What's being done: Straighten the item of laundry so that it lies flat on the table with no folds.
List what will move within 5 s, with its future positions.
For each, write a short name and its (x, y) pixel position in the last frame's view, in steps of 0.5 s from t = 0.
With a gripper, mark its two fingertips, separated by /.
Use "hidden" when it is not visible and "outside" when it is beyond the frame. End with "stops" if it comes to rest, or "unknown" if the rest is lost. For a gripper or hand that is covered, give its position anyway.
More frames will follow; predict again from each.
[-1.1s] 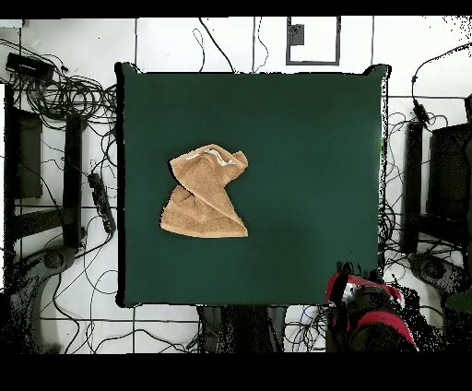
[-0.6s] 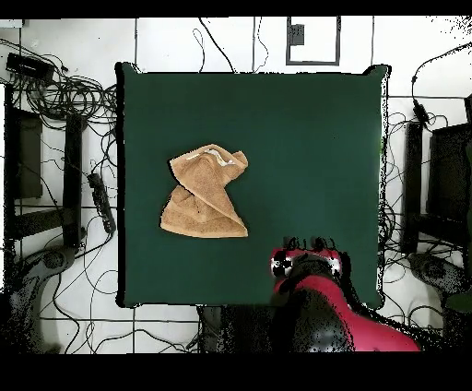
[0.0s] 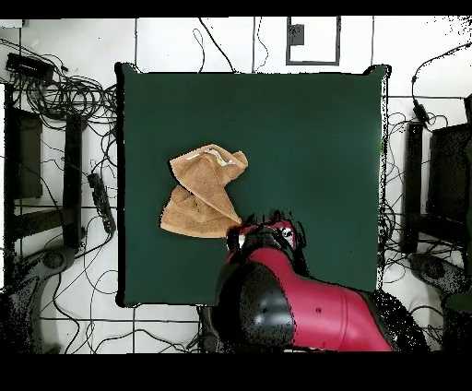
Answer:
gripper: (258, 215)/(278, 212) (239, 198)/(258, 194) (230, 182)/(248, 179) (230, 166)/(249, 164) (229, 144)/(248, 143) (231, 130)/(250, 129) (215, 113)/(234, 112) (205, 78)/(224, 78) (219, 40)/(238, 40) (221, 34)/(239, 34) (221, 41)/(240, 41)

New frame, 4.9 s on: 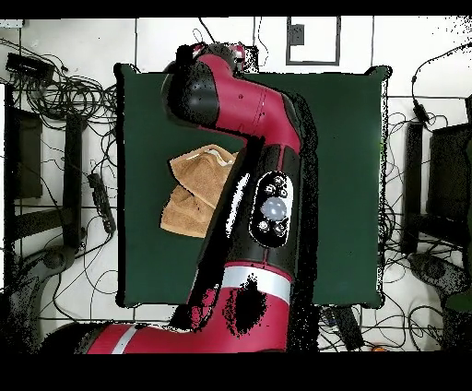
gripper: (221, 40)/(239, 41) (225, 53)/(244, 54) (228, 57)/(248, 59) (229, 49)/(249, 52) (224, 47)/(243, 49) (217, 47)/(236, 50) (219, 51)/(238, 56) (221, 58)/(239, 65) (221, 64)/(238, 71) (215, 69)/(231, 78) (199, 74)/(216, 83)

